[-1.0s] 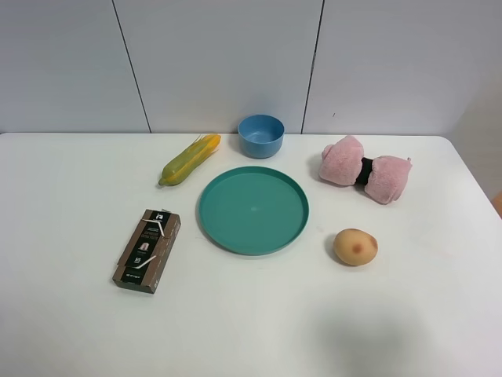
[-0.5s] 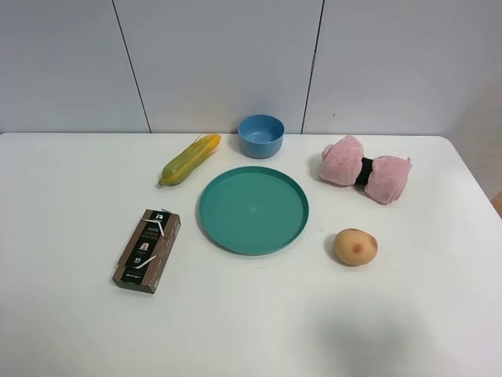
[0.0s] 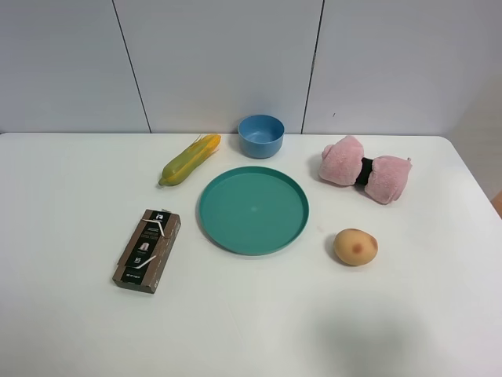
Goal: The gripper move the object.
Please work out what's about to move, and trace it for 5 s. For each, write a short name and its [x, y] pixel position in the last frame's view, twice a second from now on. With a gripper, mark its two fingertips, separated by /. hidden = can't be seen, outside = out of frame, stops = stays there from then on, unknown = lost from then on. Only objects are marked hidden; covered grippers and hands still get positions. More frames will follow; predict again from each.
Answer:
yellow corn cob with green husk: [189, 160] [189, 160] [189, 160] [189, 160] [189, 160] [189, 160] [193, 153] [205, 122] [255, 168] [268, 235] [272, 259]
black robot gripper: outside [41, 147]/[38, 138] [142, 125]/[137, 116] [194, 149]/[182, 141] [201, 171]/[184, 158] [201, 173]/[183, 159] [195, 163]/[184, 151] [200, 137]/[192, 120] [240, 184]/[237, 160] [241, 259]/[243, 230] [245, 295]/[247, 258]

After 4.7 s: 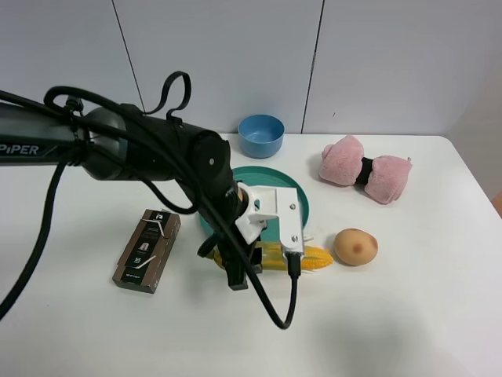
yellow corn cob with green husk: [268, 256] [275, 262] [271, 272] [266, 282] [263, 288] stops
black robot gripper: [239, 286]/[242, 252] [248, 301]/[251, 263] [245, 310]/[248, 271] [241, 319]/[245, 280] [240, 320]/[244, 279] [239, 319]/[244, 276] outside outside outside outside outside

